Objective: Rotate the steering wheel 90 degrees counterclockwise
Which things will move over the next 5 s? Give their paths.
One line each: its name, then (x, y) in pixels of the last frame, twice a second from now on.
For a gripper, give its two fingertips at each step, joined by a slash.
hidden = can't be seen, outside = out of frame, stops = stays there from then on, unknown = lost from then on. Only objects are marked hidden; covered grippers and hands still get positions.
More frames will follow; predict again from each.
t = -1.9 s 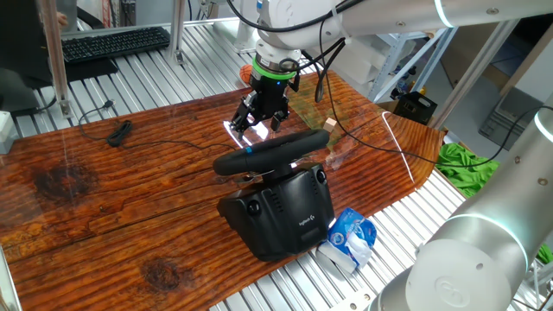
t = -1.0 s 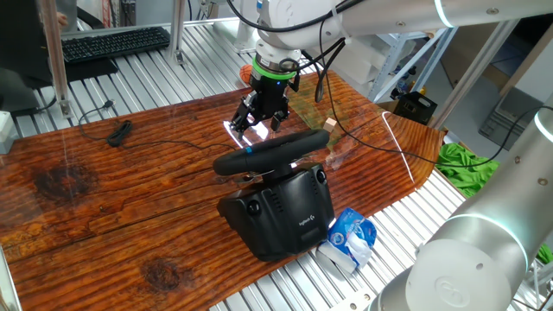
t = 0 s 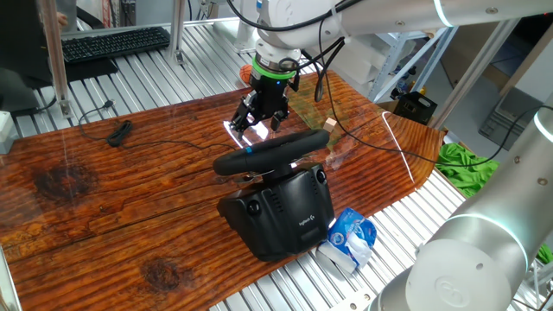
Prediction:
gripper: (238, 139)/(271, 129) (241, 140)/(270, 132) (249, 140)/(260, 137) (254, 138)/(255, 138) (260, 137)/(260, 137) (271, 135)/(271, 135) (276, 133)/(276, 133) stops

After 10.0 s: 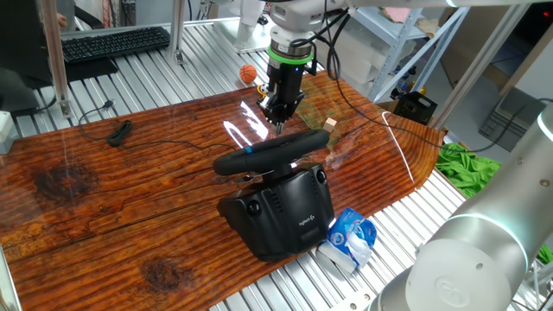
gripper: (276, 133)/(276, 133) (276, 133)/(276, 133) (276, 133)/(276, 133) (276, 133)/(276, 133) (276, 133)/(276, 133) (272, 134)/(272, 134) (249, 130)/(249, 130) (241, 123)/(241, 123) stops

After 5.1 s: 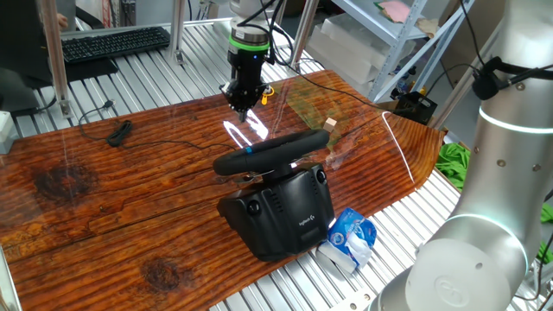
gripper: (240, 121)/(240, 121) (240, 121)/(240, 121) (240, 121)/(240, 121) (240, 121)/(240, 121) (240, 121)/(240, 121) (240, 122)/(240, 122) (241, 122)/(241, 122) (261, 117)/(261, 117) (279, 119)/(279, 119) (293, 125)/(293, 125) (293, 127)/(293, 127)

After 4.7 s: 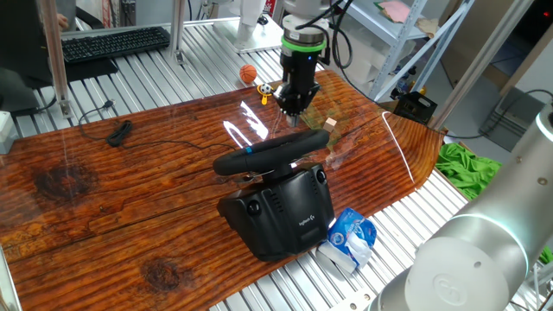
gripper: (292, 125)/(292, 125) (292, 126)/(292, 126) (292, 126)/(292, 126) (291, 125)/(291, 125) (293, 127)/(293, 127) (292, 126)/(292, 126) (300, 125)/(300, 125) (306, 131)/(306, 131) (305, 135)/(305, 135) (309, 139)/(309, 139) (310, 141)/(310, 141)

